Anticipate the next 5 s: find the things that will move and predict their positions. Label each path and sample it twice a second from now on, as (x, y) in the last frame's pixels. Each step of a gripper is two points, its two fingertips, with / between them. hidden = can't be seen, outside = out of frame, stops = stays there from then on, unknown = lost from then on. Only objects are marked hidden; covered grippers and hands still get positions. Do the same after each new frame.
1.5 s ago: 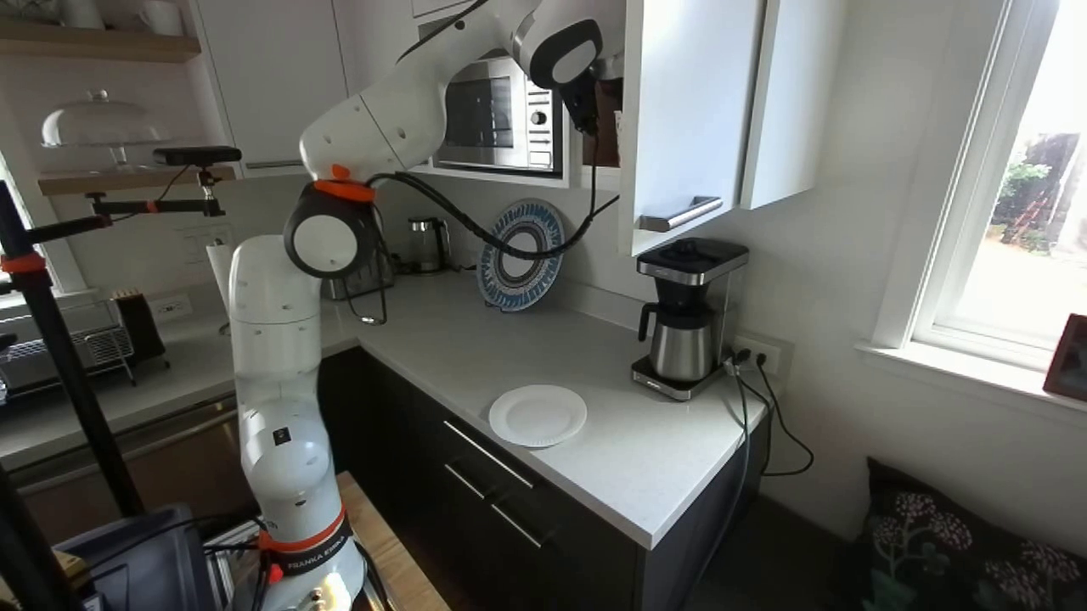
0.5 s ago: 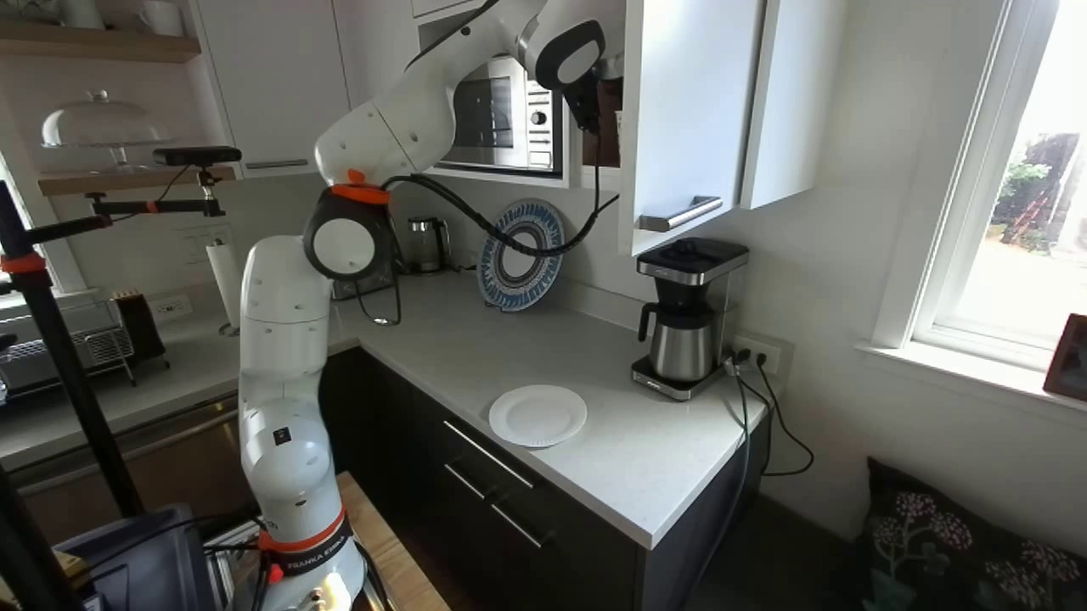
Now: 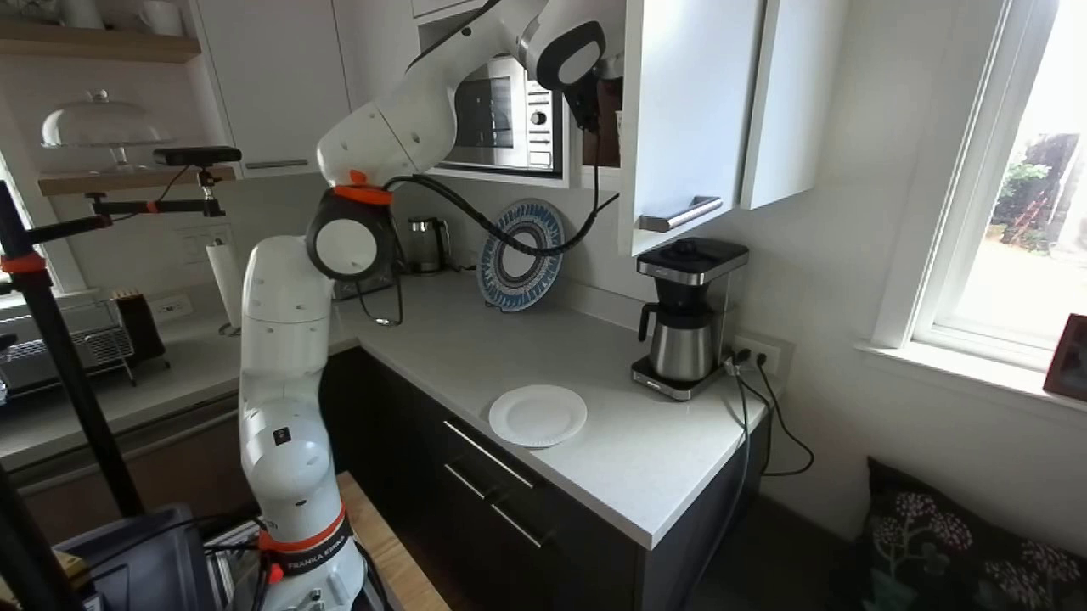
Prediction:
patterned paper cup: (634, 137) (632, 137) (630, 136) (622, 135) (603, 134) (584, 133) (561, 152) (540, 193) (537, 212) (537, 212) (529, 239)
gripper: (644, 134)/(628, 105) (648, 135)/(631, 103) (645, 140)/(632, 115) (639, 124)/(635, 117) (635, 110)/(634, 109) (611, 101)/(610, 100) (579, 128)/(577, 127) (562, 186)/(561, 185) (558, 194)/(556, 194) (558, 195)/(556, 194) (551, 216)/(550, 216)

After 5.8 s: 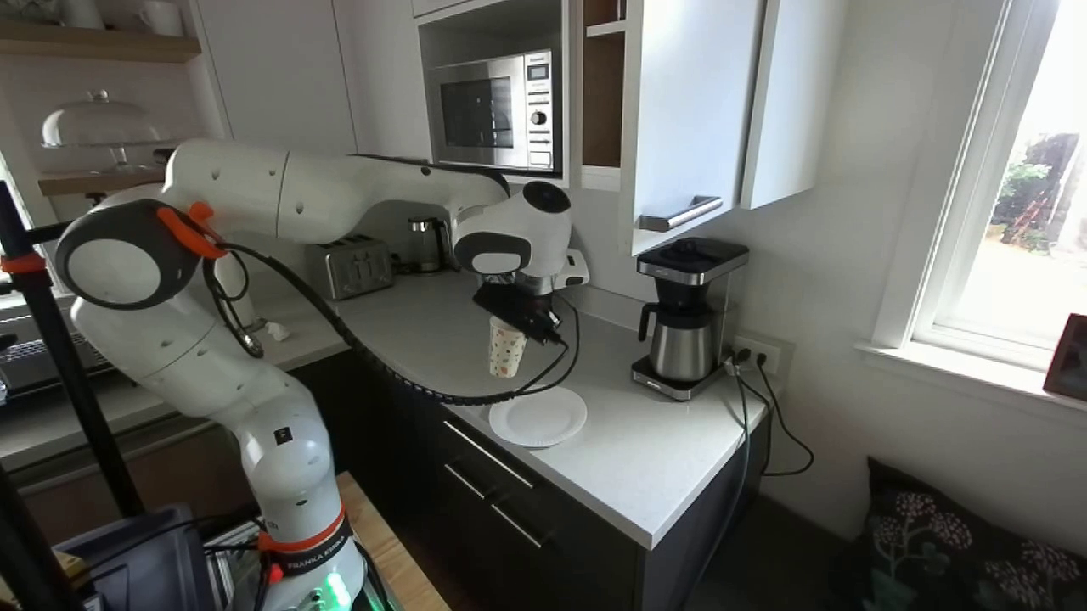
patterned paper cup: (506, 346) (517, 383) (525, 399) stops
gripper: (528, 338)/(527, 337) (535, 374)/(534, 373) (543, 384)/(541, 384) (546, 386)/(539, 383) (563, 379)/(537, 367) (580, 358)/(548, 344) (580, 343)/(548, 329) (582, 330)/(548, 318) (569, 318)/(535, 312) (566, 290)/(534, 296) (580, 258)/(548, 269)

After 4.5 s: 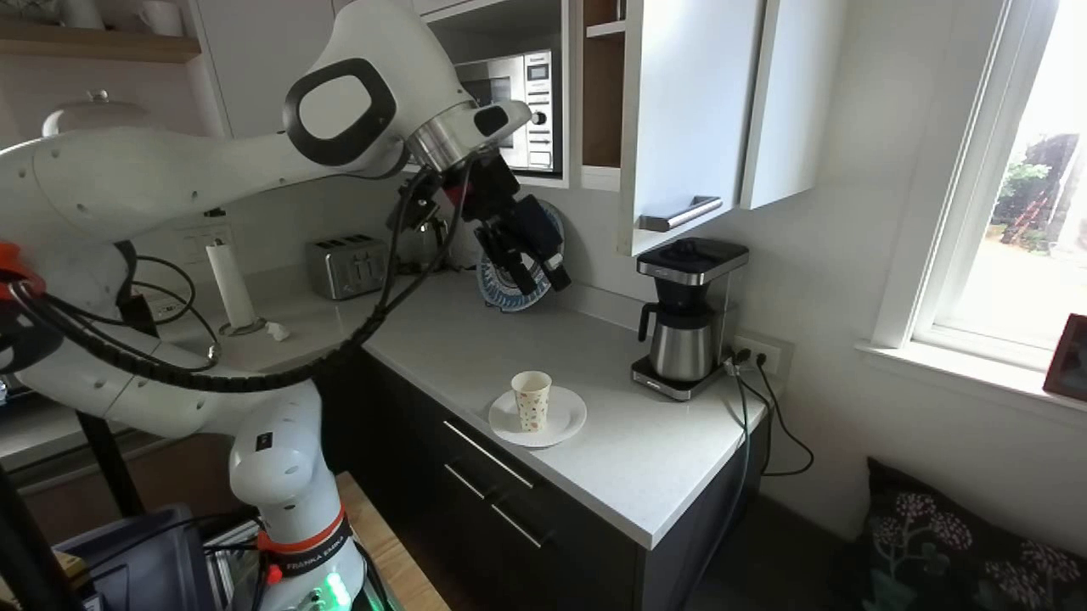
white cabinet door with metal handle: (690, 105) (690, 105) (690, 105) (687, 105) (679, 104) (660, 102) (641, 99) (630, 97) stops
gripper: (566, 288)/(534, 294) (583, 255)/(551, 267) (628, 216)/(588, 235) (643, 198)/(599, 214) (643, 198)/(597, 208) (613, 190)/(568, 192) (569, 177)/(526, 175) (557, 172)/(513, 166) (542, 162)/(498, 152) stops

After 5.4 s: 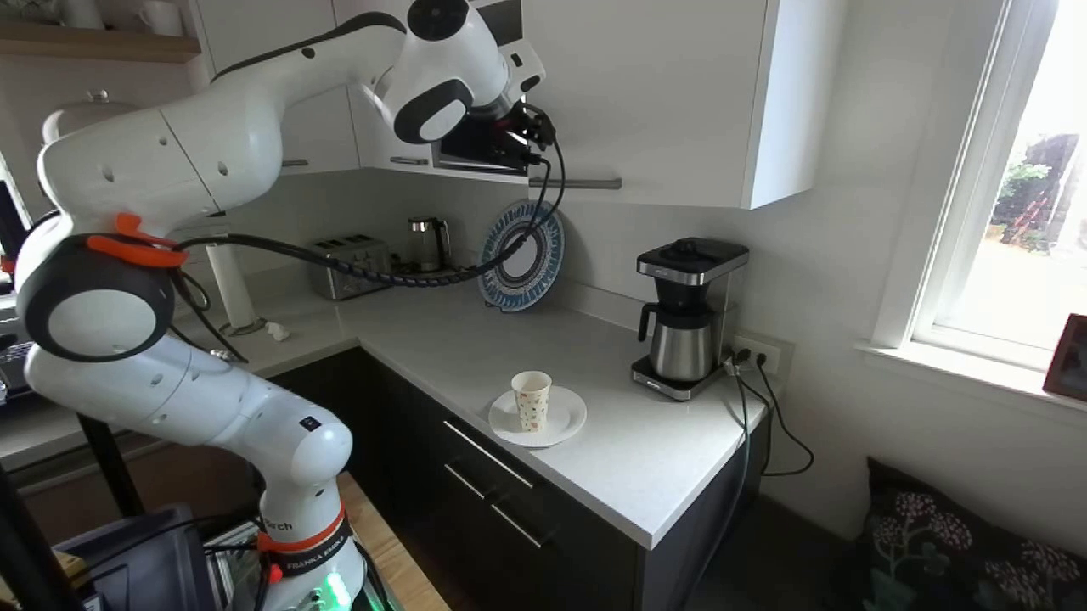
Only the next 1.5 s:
white cabinet door with metal handle: (640, 90) (651, 89) (660, 88) (662, 88)

